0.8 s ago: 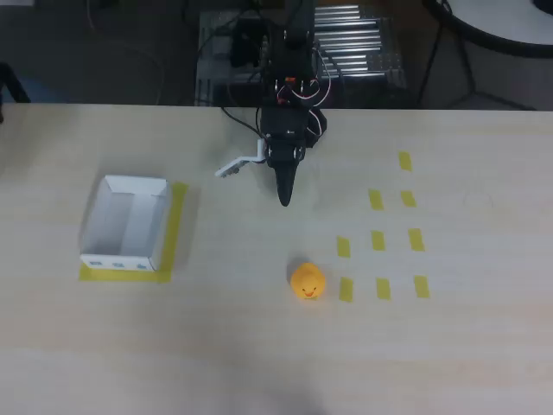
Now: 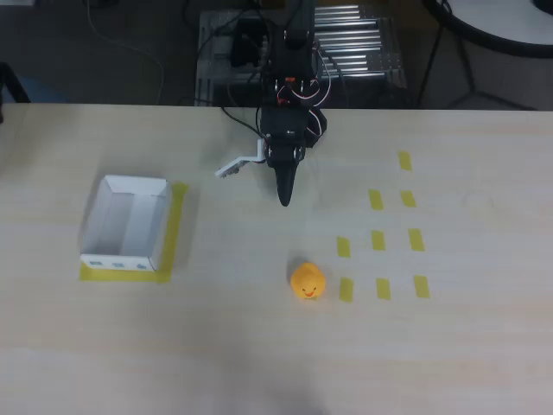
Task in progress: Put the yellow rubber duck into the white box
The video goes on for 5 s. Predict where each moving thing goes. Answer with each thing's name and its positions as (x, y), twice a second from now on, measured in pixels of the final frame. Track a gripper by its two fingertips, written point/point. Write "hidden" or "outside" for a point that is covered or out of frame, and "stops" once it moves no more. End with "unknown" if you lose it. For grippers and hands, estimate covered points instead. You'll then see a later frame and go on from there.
yellow rubber duck: (308, 281) (308, 281) (308, 281) (308, 281) (308, 281) (308, 281) (308, 281) (308, 281) (285, 259) (247, 223) (210, 187)
gripper: (285, 207)/(285, 207) (285, 207)/(285, 207) (285, 207)/(285, 207) (285, 207)/(285, 207) (285, 207)/(285, 207) (280, 203)/(280, 203) (284, 210)/(294, 237) (301, 247)/(329, 298) (302, 259)/(327, 309) (300, 270)/(309, 289) (267, 242)/(268, 251)

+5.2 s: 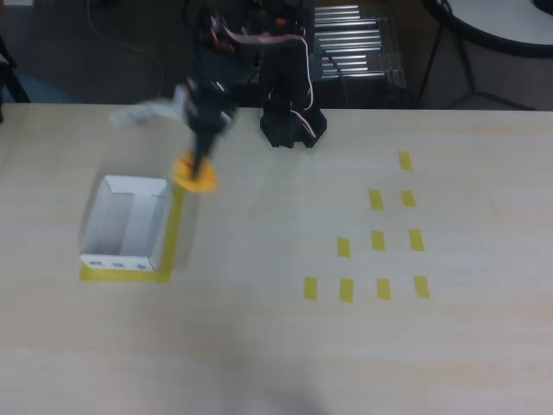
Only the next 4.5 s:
yellow rubber duck: (194, 173) (117, 184) (100, 205) (116, 221) (117, 227) (126, 235) stops
gripper: (201, 184)/(198, 187) (94, 170)/(85, 172) (102, 207)/(94, 211) (124, 223)/(119, 229) (122, 225)/(114, 237) (127, 224)/(115, 248) (121, 210)/(99, 241) (162, 151)/(160, 150) (288, 200)/(288, 200) (289, 206)/(289, 206)

